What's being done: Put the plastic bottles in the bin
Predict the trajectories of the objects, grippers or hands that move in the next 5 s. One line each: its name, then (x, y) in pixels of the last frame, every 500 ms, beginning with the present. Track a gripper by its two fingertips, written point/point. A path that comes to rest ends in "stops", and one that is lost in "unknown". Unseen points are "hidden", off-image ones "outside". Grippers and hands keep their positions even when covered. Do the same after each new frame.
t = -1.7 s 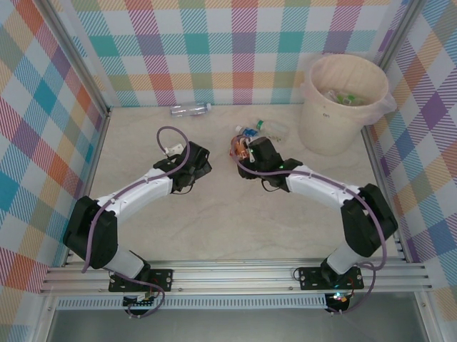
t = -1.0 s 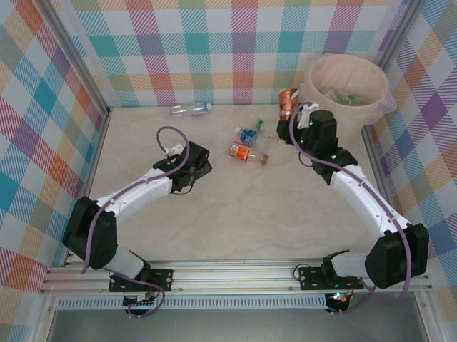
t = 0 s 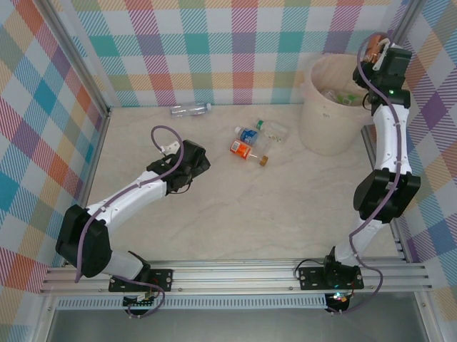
brown label bottle: (371, 55) (355, 70) (339, 85) hidden (337, 87) (337, 87) (337, 87) (337, 87) (337, 87) (337, 87) hidden
orange label bottle: (247, 152) (247, 152) (247, 152) (247, 152) (247, 152) (247, 152) (247, 157) (245, 156) (243, 154) (258, 128) (309, 79)
robot's left gripper: (176, 174)/(199, 160) (176, 174)/(199, 161) (177, 175)/(199, 162) (189, 173)/(210, 160) (190, 175)/(210, 160) (181, 177)/(200, 161) (180, 178)/(199, 162) (178, 179)/(197, 162) (178, 180)/(197, 163) (186, 174)/(205, 158) (187, 174)/(206, 158)
robot's right gripper: (361, 68)/(371, 72) (364, 77)/(384, 85) (350, 75)/(373, 86) (292, 91)/(313, 96) (247, 130)/(266, 129) (234, 144)/(254, 139) (230, 153)/(249, 147) (228, 168)/(243, 159) (235, 164)/(247, 159) (243, 129)/(257, 125) (297, 81)/(312, 83)

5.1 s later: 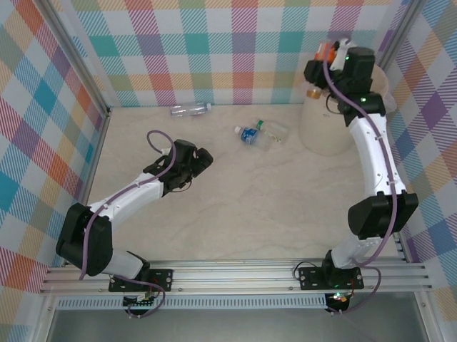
orange label bottle: (321, 68) (337, 60) (335, 65) (322, 78) (324, 80) (326, 80) stops
robot's right gripper: (310, 66)/(325, 69) (336, 50)/(349, 57) (324, 53)/(341, 65) (314, 55)/(330, 66) (314, 63)/(330, 75) (314, 64)/(332, 77) (288, 93)/(309, 98) (260, 128)/(281, 122) (258, 134)/(274, 128) (248, 143)/(262, 136) (243, 151)/(255, 144)

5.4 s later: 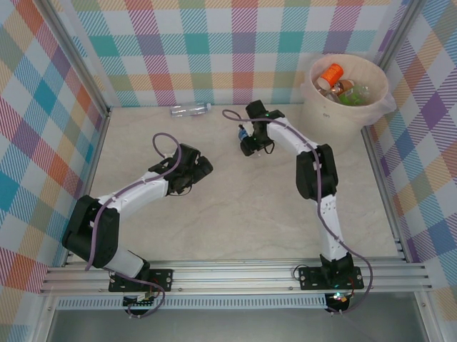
blue label bottle: (248, 140) (279, 109) (311, 76) (329, 79) (345, 84) (343, 87) hidden (343, 86) stops
robot's left gripper: (185, 181)/(205, 167) (186, 175)/(206, 162) (186, 174)/(206, 160) (186, 173)/(206, 160) (185, 174)/(205, 160) (185, 174)/(205, 160) (186, 170)/(206, 156) (177, 163)/(198, 148) (172, 166)/(194, 152) (192, 163)/(215, 160) (219, 153)/(240, 164)
robot's right gripper: (247, 151)/(258, 145) (258, 120)/(271, 114) (301, 90)/(315, 90) (344, 64)/(356, 70) (344, 65)/(362, 79) (342, 65)/(362, 80) (301, 70)/(322, 77) (264, 96)/(284, 93) (264, 129)/(283, 121) (264, 132)/(281, 121) (264, 140)/(279, 130)

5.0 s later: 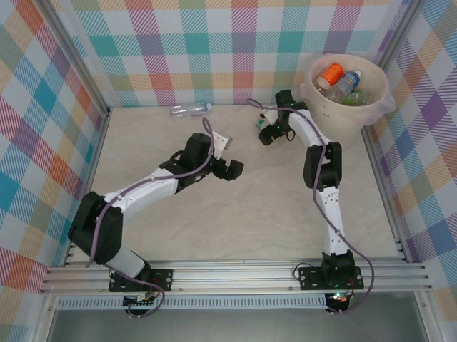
clear bottle with green neck: (270, 130) (268, 130) (297, 110) (328, 88) (359, 66) (357, 79) (355, 91) stops
robot's left gripper: (220, 153)/(240, 164) (230, 150)/(249, 162) (232, 147)/(251, 157) (213, 146)/(235, 153) (209, 147)/(232, 151) (206, 148)/(230, 151) (204, 150)/(227, 151) (189, 152)/(212, 147) (172, 150)/(195, 140) (152, 145)/(170, 129) (159, 122)/(175, 108)
robot's right gripper: (264, 141)/(279, 130) (265, 140)/(275, 134) (270, 113)/(282, 108) (314, 85)/(329, 84) (348, 76)/(364, 79) (357, 78)/(383, 81) (349, 75)/(377, 81) (312, 72)/(337, 78) (243, 90)/(264, 91) (216, 96)/(235, 100) (212, 106)/(228, 112)

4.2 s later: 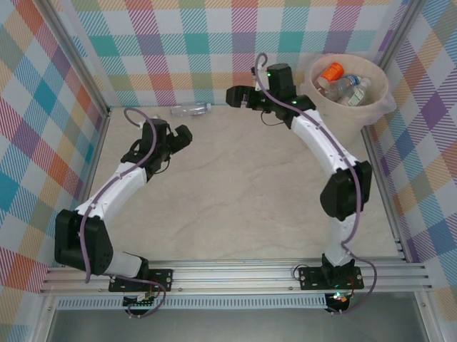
clear bottle with white cap: (190, 110) (190, 110) (190, 110) (193, 110) (202, 109) (212, 110) (222, 113) stops
robot's left gripper: (163, 146)/(184, 133) (153, 137)/(169, 121) (162, 118)/(177, 105) (171, 109)/(185, 98) (181, 118)/(194, 108) (198, 124)/(213, 118) (206, 125)/(222, 121) (181, 121)/(203, 116) (195, 120)/(214, 122) (205, 123)/(221, 127) (209, 123)/(220, 126)
robot's right gripper: (228, 96)/(249, 97) (213, 99)/(230, 104) (211, 106)/(226, 112) (210, 111)/(226, 116) (213, 108)/(230, 114) (219, 113)/(236, 119) (227, 115)/(245, 121) (231, 117)/(250, 123) (234, 117)/(254, 122) (237, 117)/(258, 122) (240, 115)/(262, 120)

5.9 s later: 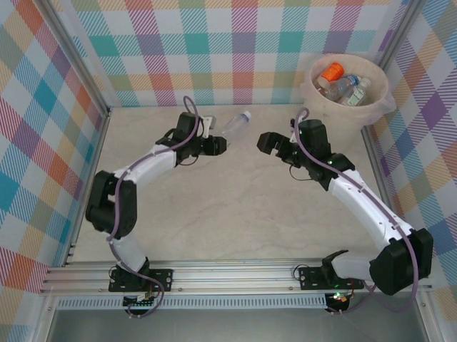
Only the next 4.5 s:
clear bottle with white cap: (233, 128) (239, 138) (247, 147) (290, 119) (333, 91) (349, 81) (341, 84) (335, 86) (332, 89) (331, 90)
robot's left gripper: (216, 144)/(225, 145) (222, 159)/(231, 158) (232, 166)/(239, 165) (230, 166)/(244, 164) (219, 159)/(236, 158) (213, 165)/(233, 164) (214, 169)/(234, 167) (213, 168)/(233, 166) (213, 169)/(233, 166) (209, 170)/(230, 167)
robot's right gripper: (261, 141)/(281, 149) (250, 140)/(263, 151) (245, 134)/(252, 142) (254, 133)/(260, 138) (347, 51)/(357, 58) (366, 58)/(378, 68) (354, 57)/(367, 65) (332, 67)/(350, 69) (325, 70)/(339, 73) (321, 80)/(335, 82)

